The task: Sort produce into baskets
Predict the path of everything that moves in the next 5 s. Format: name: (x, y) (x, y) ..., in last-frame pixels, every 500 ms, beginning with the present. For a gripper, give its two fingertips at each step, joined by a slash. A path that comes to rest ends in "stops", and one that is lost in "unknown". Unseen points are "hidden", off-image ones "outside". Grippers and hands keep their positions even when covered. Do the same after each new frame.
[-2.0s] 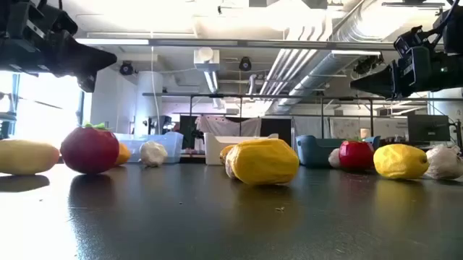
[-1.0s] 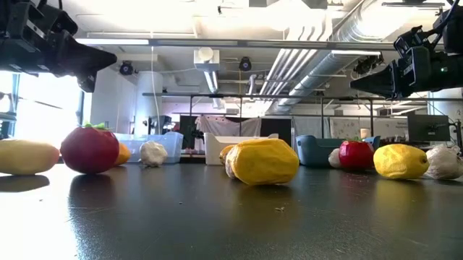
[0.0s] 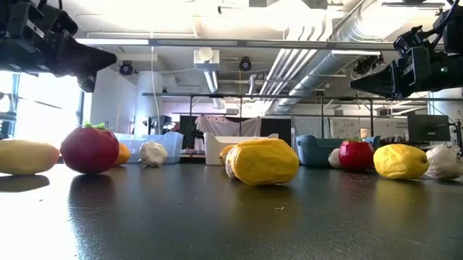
left gripper: (117, 58)/(93, 92) (117, 58)/(93, 92) (117, 58)/(93, 92) (118, 55)/(93, 87) (118, 49)/(95, 80) (121, 50)/(93, 78) (124, 53)/(90, 77) (124, 55)/(90, 79) (124, 55)/(90, 78) stops
right gripper: (350, 84)/(351, 87) (350, 84)/(351, 87) (350, 84)/(350, 87) (350, 74)/(351, 77) (351, 58)/(352, 61) (346, 58)/(347, 62) (341, 61)/(341, 67) (331, 67)/(332, 79) (318, 75)/(323, 84) (289, 79)/(296, 87) (260, 82)/(268, 89)

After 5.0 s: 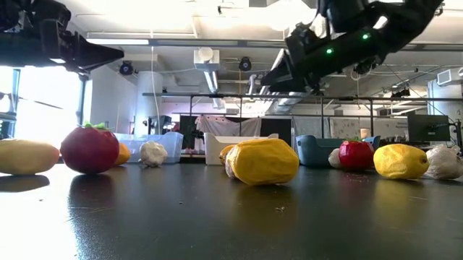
small yellow fruit: (232, 156) (232, 156) (232, 156) (232, 156) (232, 156) (232, 156) (234, 156) (225, 122) (293, 108) (325, 138) hidden
left gripper: (124, 54)/(90, 74) (124, 54)/(94, 68) (124, 56)/(98, 67) (125, 59)/(109, 66) (125, 61)/(111, 66) (125, 60)/(111, 66) (125, 62)/(112, 67) (125, 64)/(115, 68) stops
right gripper: (260, 82)/(268, 89) (231, 93)/(241, 100) (213, 117)/(224, 121) (213, 130)/(224, 134) (218, 136)/(221, 136) (227, 151)/(220, 147) (233, 160)/(220, 159) (211, 127)/(217, 121) (279, 111)/(292, 105) (313, 135)/(334, 131) (313, 138)/(333, 137)

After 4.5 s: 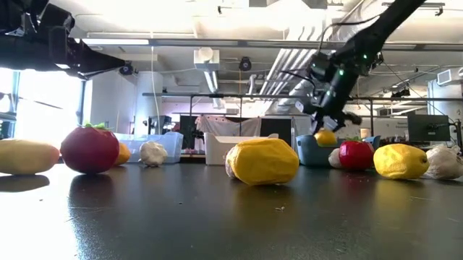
left gripper: (125, 64)/(115, 68) (125, 64)/(116, 68) (125, 65)/(117, 68) (125, 66)/(118, 69) (125, 67)/(118, 71) (126, 69)/(119, 72) (126, 69)/(119, 72) (126, 69)/(119, 72) (126, 70)/(119, 74) (127, 74)/(120, 78) (128, 77)/(122, 80)
right gripper: (313, 135)/(334, 131) (313, 138)/(333, 137) (313, 142)/(332, 143) (310, 140)/(329, 145) (302, 123)/(318, 127) (284, 109)/(289, 114) (269, 97)/(274, 102) (274, 92)/(282, 95) (295, 96)/(304, 97) (324, 121)/(335, 121) (343, 137)/(360, 136)

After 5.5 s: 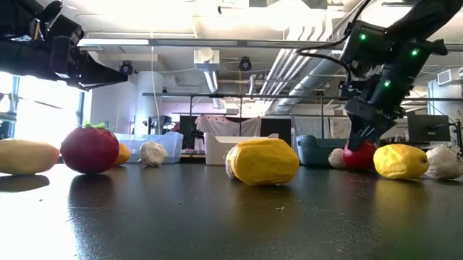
red tomato: (360, 156) (360, 156) (359, 155) (359, 155) (360, 155) (342, 142) (296, 112) (251, 81) (220, 59) (212, 50) (213, 46)
left gripper: (128, 77)/(122, 80) (128, 77)/(122, 80) (129, 74)/(122, 77) (129, 77)/(123, 81) (130, 80)/(124, 84) (134, 72)/(128, 76) (142, 64)/(136, 66) (150, 55)/(145, 57) (173, 52)/(169, 51) (201, 56)/(199, 53) (206, 62)/(202, 56)
right gripper: (351, 151)/(362, 148) (349, 154)/(362, 150) (347, 152)/(361, 149) (348, 153)/(362, 150) (349, 153)/(364, 150) (331, 138)/(347, 140) (289, 102)/(302, 115) (247, 67)/(256, 90) (218, 43)/(227, 71) (212, 34)/(221, 63) (213, 30)/(221, 59)

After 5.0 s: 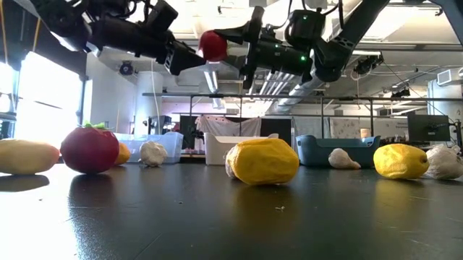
red tomato: (213, 46) (215, 48) (212, 47) (208, 50) (207, 56) (206, 62) (195, 84) (166, 113) (159, 125) (156, 138) (157, 147)
left gripper: (206, 62)/(202, 56) (211, 50)/(207, 45) (212, 49)/(207, 41) (213, 53)/(205, 43) (213, 59)/(205, 50) (212, 66)/(205, 55) (198, 87)/(193, 78) (169, 113)/(161, 116) (165, 122)/(153, 123) (163, 136)/(154, 135) (162, 142)/(155, 142)
right gripper: (213, 30)/(221, 59) (215, 33)/(224, 61) (212, 31)/(221, 60) (207, 35)/(217, 62) (206, 41)/(216, 68) (205, 46)/(216, 73) (208, 32)/(213, 56) (208, 38)/(213, 61) (208, 41)/(213, 62) stops

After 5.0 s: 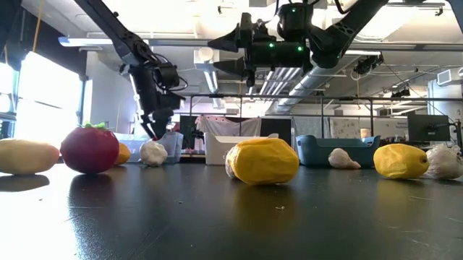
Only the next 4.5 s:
left gripper: (162, 142)/(155, 142) (163, 141)/(156, 140) (163, 140)/(157, 138) (168, 138)/(162, 136) (172, 137)/(165, 135) (186, 113)/(180, 115) (186, 99)/(181, 104) (178, 95)/(173, 101) (166, 80)/(162, 85) (158, 80)/(155, 84)
right gripper: (207, 44)/(213, 64) (207, 44)/(213, 64) (207, 44)/(213, 64) (207, 44)/(213, 64) (207, 45)/(213, 65) (206, 48)/(213, 66) (200, 57)/(209, 72) (190, 66)/(203, 81) (167, 104)/(185, 114) (143, 134)/(163, 136)

